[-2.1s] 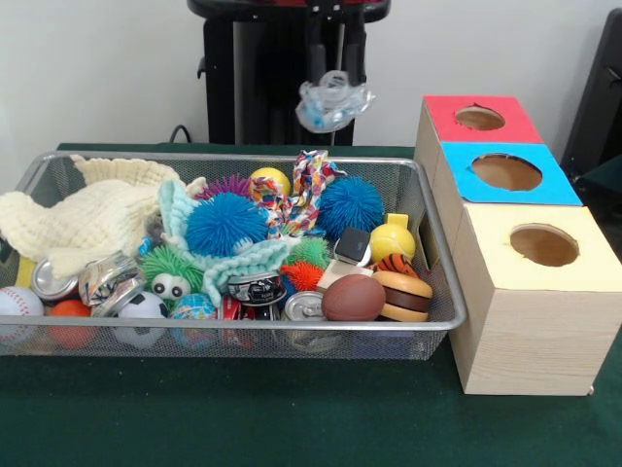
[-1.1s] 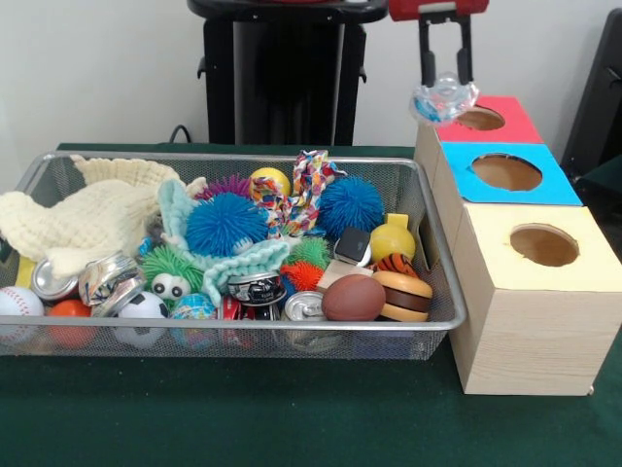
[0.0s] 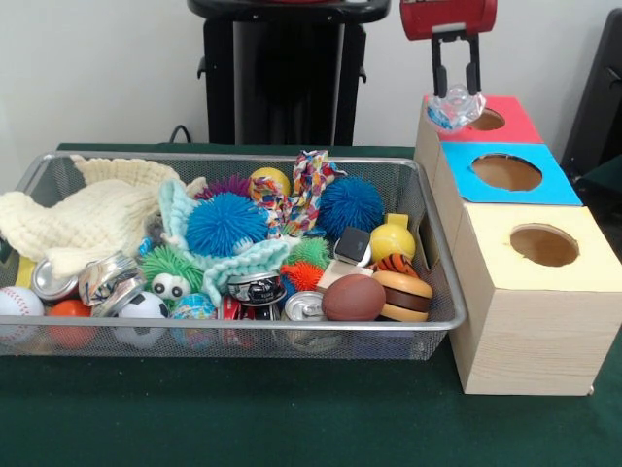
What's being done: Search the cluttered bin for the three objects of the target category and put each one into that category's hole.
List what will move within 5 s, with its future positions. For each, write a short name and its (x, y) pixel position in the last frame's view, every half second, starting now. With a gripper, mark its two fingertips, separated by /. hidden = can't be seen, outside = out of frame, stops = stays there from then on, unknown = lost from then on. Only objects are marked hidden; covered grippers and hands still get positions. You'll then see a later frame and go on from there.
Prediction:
crushed clear plastic bottle: (455, 109) (454, 100) (497, 97) (544, 108) (527, 127) (512, 137) (507, 139) hidden hidden hidden hidden
gripper: (462, 93)/(445, 95) (458, 84)/(441, 85) (496, 78)/(478, 80) (550, 89)/(531, 91) (535, 109)/(515, 110) (521, 119)/(502, 120) (514, 121)/(494, 122) (513, 123)/(472, 124) (507, 124)/(466, 126) (508, 124)/(468, 125) (450, 128)/(411, 128)

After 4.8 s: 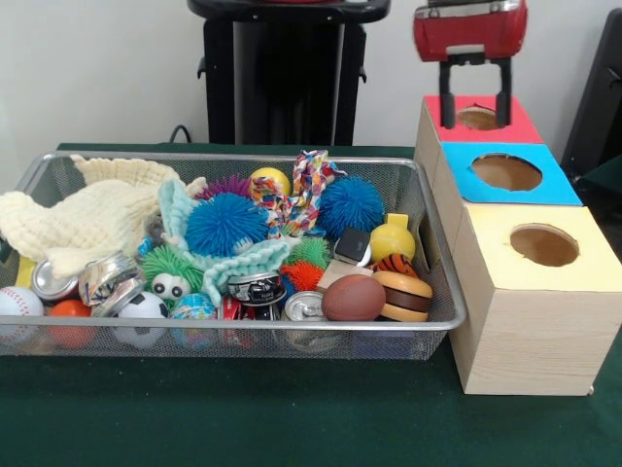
gripper: (485, 126)/(445, 126) (383, 140)/(346, 139) (295, 165)/(260, 162) (250, 187)/(215, 184) (225, 211)/(190, 209) (197, 229)/(163, 225) (166, 231)/(132, 228) (150, 216)/(115, 212) (140, 216)/(104, 211) (127, 223)/(89, 217) (104, 213)/(67, 206)

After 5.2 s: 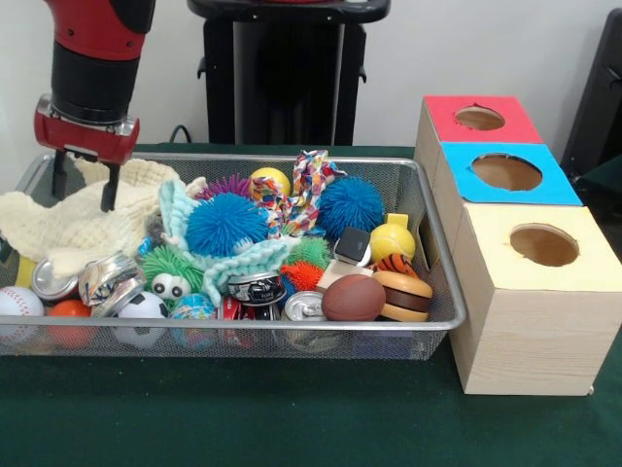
cream cloth: (95, 214) (95, 214) (95, 215) (96, 216) (98, 217) (101, 218) (123, 211) (155, 201) (197, 194) (228, 183) (273, 171)
clear plastic bottle with blue label: (148, 243) (148, 243) (148, 243) (148, 243) (148, 243) (148, 243) (156, 243) hidden (161, 241) (163, 240) (159, 244)
blue spiky ball: (226, 226) (226, 226) (226, 226) (226, 226) (226, 226) (226, 226) (233, 227) (239, 228) (246, 226) (261, 226) (250, 225)
mint green cloth: (218, 246) (218, 246) (218, 246) (218, 246) (218, 246) (218, 246) (226, 246) (233, 245) (243, 244) (252, 242) (245, 240)
brown plush toy: hidden hidden hidden hidden hidden hidden hidden hidden (177, 222) (192, 206) (178, 226)
gripper: (94, 208)/(58, 200) (74, 196)/(39, 187) (80, 212)/(47, 205) (92, 222)/(61, 216) (99, 228)/(69, 222) (86, 231)/(85, 231) (114, 215)/(113, 215) (166, 176)/(166, 176) (222, 154)/(221, 154) (259, 136)/(258, 136) (290, 122)/(289, 122)

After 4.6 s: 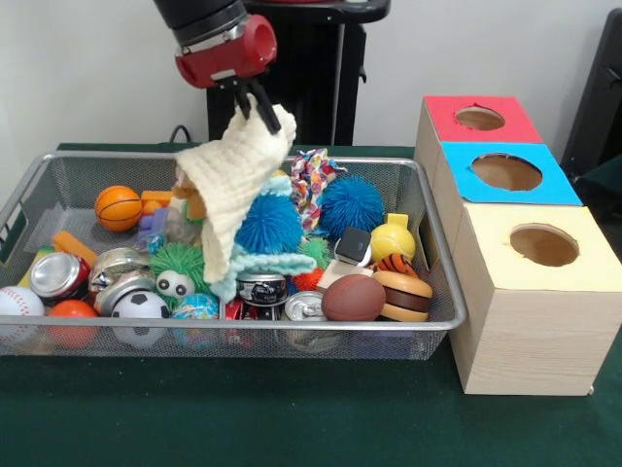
cream cloth: (234, 180) (283, 169) (325, 162) (332, 209) stops
blue spiky ball: (264, 226) (247, 225) (250, 224) (245, 222) stops
mint green cloth: (254, 241) (243, 239) (242, 235) stops
brown plush toy: (196, 202) (173, 233) stops
gripper: (264, 134)/(263, 134) (299, 118)/(298, 118) (326, 109)/(326, 109) (347, 104)/(316, 114) (328, 120)/(295, 129) (300, 134)/(265, 142) (261, 156)/(225, 162) (224, 180)/(186, 185) (198, 197)/(160, 200) (183, 205)/(147, 207) (185, 215)/(151, 217)

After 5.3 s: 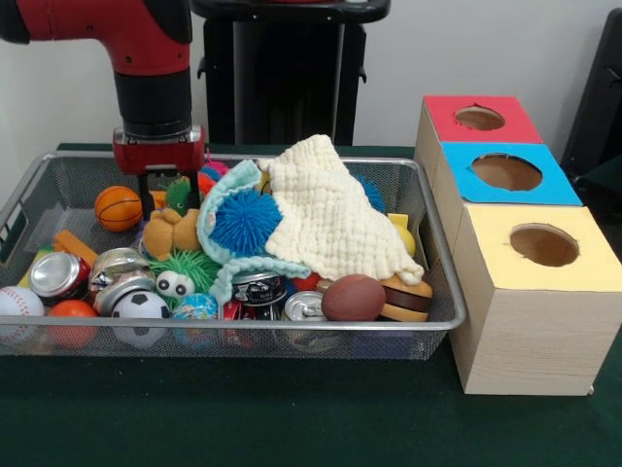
clear plastic bottle with blue label: (157, 245) (157, 245) (142, 246) (122, 241) (98, 235) (101, 221) (118, 205) (130, 187) (151, 156) (213, 133) (289, 134)
orange toy brick: (76, 251) (76, 251) (76, 246) (87, 241) (89, 244) stops
gripper: (186, 219)/(153, 221) (184, 226)/(150, 229) (162, 233)/(158, 233) (144, 227)/(141, 227) (124, 216)/(121, 216) (122, 203)/(118, 203) (141, 185)/(138, 185) (148, 169)/(145, 169) (173, 132)/(169, 132) (239, 106)/(235, 106) (306, 104)/(302, 104)

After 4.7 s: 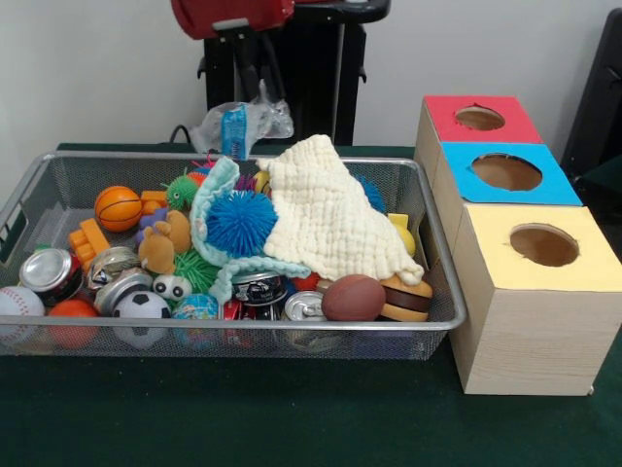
clear plastic bottle with blue label: (241, 125) (321, 139) (390, 142) (431, 131) (450, 132) (465, 135) (475, 128) (481, 117) (495, 112) (521, 113) (538, 114)
gripper: (268, 101)/(264, 102) (341, 112)/(338, 113) (406, 114)/(403, 115) (449, 101)/(446, 102) (463, 103)/(460, 104) (478, 106)/(475, 107) (488, 99)/(485, 101) (497, 83)/(494, 84) (507, 79)/(504, 80) (539, 79)/(535, 81) (552, 81)/(549, 82)

